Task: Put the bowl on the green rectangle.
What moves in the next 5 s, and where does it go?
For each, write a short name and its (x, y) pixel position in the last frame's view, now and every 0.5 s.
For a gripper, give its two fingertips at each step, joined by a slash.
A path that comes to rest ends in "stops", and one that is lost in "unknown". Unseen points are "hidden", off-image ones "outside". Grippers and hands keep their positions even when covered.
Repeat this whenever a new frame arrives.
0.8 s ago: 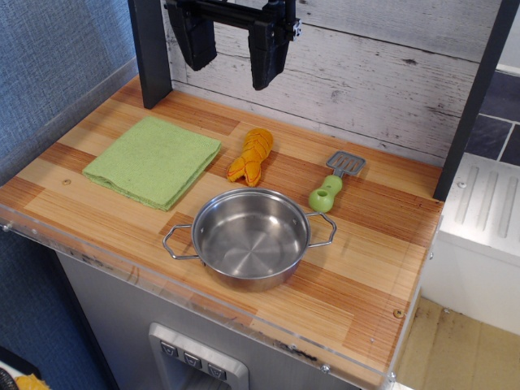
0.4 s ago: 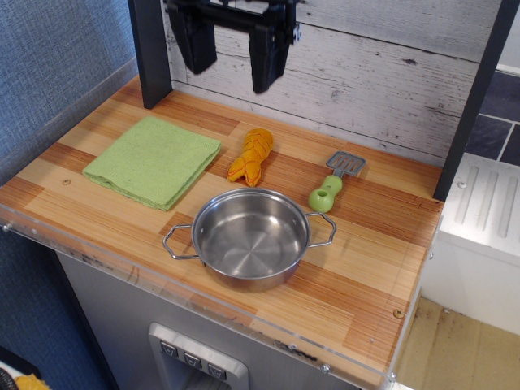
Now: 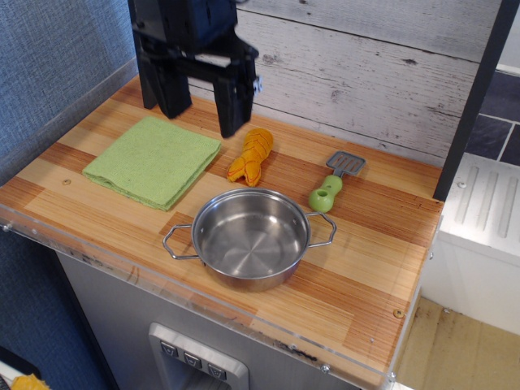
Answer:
steel pot with two handles: (251, 239) (251, 239) (251, 239) (251, 239) (251, 238) (251, 241) (238, 232) (206, 180) (174, 129) (152, 120) (150, 134)
black robot gripper: (178, 113)/(229, 134) (172, 155)/(218, 176) (175, 190)/(217, 210) (190, 214)/(230, 232) (198, 225)/(222, 236) (204, 234)/(211, 238) (191, 224)/(198, 229) (159, 177)/(166, 181) (127, 130)/(134, 134) (106, 124)/(115, 128) (102, 136)/(117, 140)

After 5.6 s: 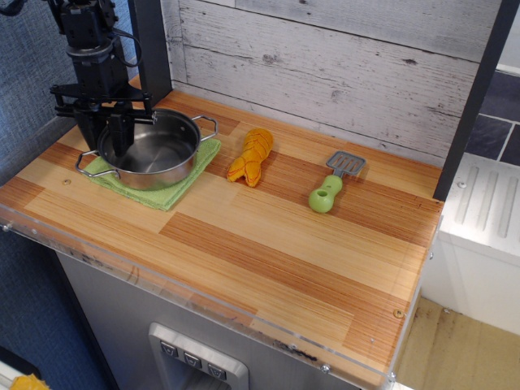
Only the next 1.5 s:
black robot gripper: (97, 150)/(119, 154) (86, 149)/(133, 153) (71, 125)/(123, 132) (71, 85)/(125, 91)

